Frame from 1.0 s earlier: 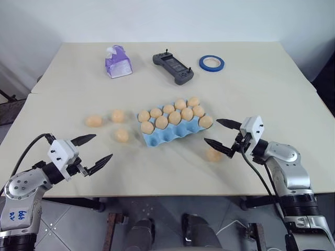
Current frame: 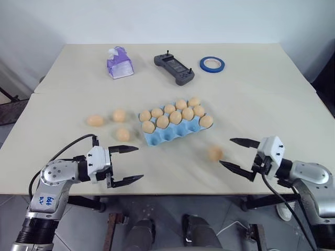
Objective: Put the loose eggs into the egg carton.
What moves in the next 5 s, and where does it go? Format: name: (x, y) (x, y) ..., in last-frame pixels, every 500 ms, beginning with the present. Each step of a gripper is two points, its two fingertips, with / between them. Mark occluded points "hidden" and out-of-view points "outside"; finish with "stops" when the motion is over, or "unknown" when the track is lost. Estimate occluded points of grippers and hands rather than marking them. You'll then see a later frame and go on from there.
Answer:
brown egg: (215, 153) (216, 152) (208, 141) (193, 122) (190, 124) (188, 123) (188, 123) (190, 123) (187, 123) stops
brown egg: (123, 135) (124, 134) (122, 135) (122, 135) (119, 136) (118, 137) (118, 137) (123, 134) (141, 132) (160, 130) (173, 129)
brown egg: (119, 116) (120, 115) (118, 116) (118, 116) (115, 117) (114, 117) (114, 117) (116, 117) (113, 117) stops
brown egg: (95, 121) (97, 120) (95, 121) (94, 121) (91, 122) (90, 123) (91, 123) (92, 122) (89, 123) stops
left gripper: (139, 149)/(144, 175) (139, 147)/(145, 173) (135, 144)/(143, 169) (125, 139)/(136, 162) (87, 139)/(107, 154) (79, 142)/(101, 150) (100, 136)/(119, 142) (118, 128)/(134, 134) (126, 127)/(140, 139) (135, 126)/(146, 144) (110, 129)/(125, 147)
right gripper: (229, 140)/(219, 161) (212, 139)/(204, 157) (202, 133)/(196, 144) (193, 116)/(186, 128) (208, 130)/(201, 150) (208, 135)/(201, 159) (202, 135)/(194, 160) (200, 133)/(191, 158) (207, 130)/(196, 153) (213, 127)/(200, 149) (213, 121)/(200, 142)

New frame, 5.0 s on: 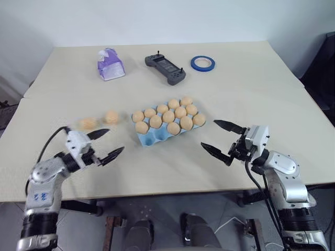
brown egg: (111, 117) (115, 117) (111, 116) (114, 117) (151, 116) (163, 132) (159, 132) stops
brown egg: (88, 123) (91, 122) hidden (87, 123) (91, 122) (88, 123) (86, 124) (87, 123) (87, 123) (101, 115) (127, 122)
left gripper: (110, 129)/(125, 147) (69, 141)/(93, 150) (96, 106)/(117, 112) (108, 112)/(122, 116) (149, 109)/(159, 119) (165, 123)/(171, 136) (129, 119)/(143, 136) (66, 143)/(90, 150) (71, 114)/(94, 118) (96, 106)/(112, 114) (127, 113)/(136, 125)
right gripper: (213, 121)/(200, 142) (206, 119)/(194, 141) (205, 119)/(193, 140) (207, 119)/(194, 140) (213, 120)/(199, 141) (221, 123)/(206, 144) (214, 123)/(201, 145) (207, 124)/(196, 146) (205, 122)/(194, 144) stops

